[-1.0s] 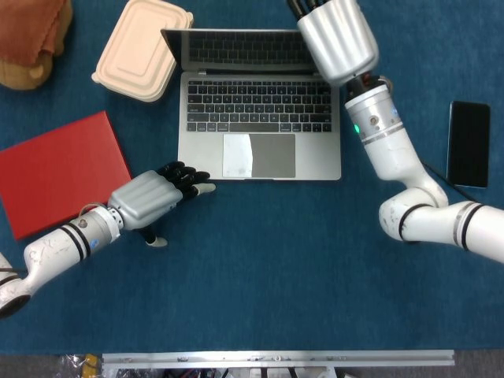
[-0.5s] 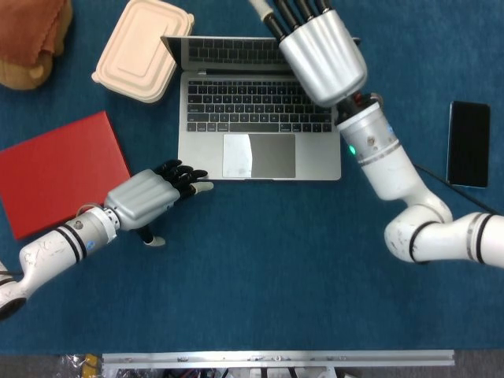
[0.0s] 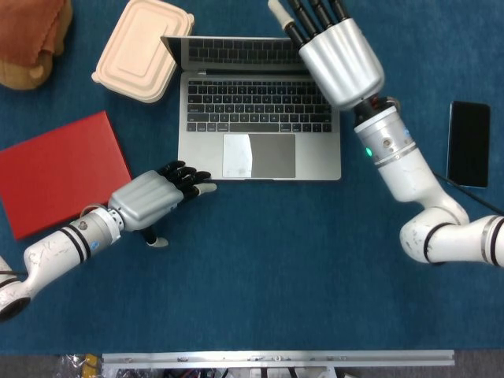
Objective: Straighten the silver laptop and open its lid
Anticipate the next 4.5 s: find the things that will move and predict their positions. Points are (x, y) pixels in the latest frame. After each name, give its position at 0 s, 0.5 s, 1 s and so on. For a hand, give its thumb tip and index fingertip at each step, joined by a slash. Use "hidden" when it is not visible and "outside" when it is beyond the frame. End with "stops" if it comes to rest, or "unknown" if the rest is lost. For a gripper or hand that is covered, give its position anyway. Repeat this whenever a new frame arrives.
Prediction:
silver laptop: (260, 108) (260, 104) (260, 95) stops
left robot hand: (166, 243)/(215, 187) (167, 244)/(216, 188) (167, 244)/(215, 188) (164, 243)/(213, 187) (149, 232)/(196, 172) (105, 201)/(135, 127) (45, 179)/(50, 91) outside outside outside
right robot hand: (321, 54)/(272, 2) (336, 35)/(299, 0) (346, 18)/(323, 0) (353, 15)/(335, 0) (343, 24)/(324, 0) outside outside outside outside outside

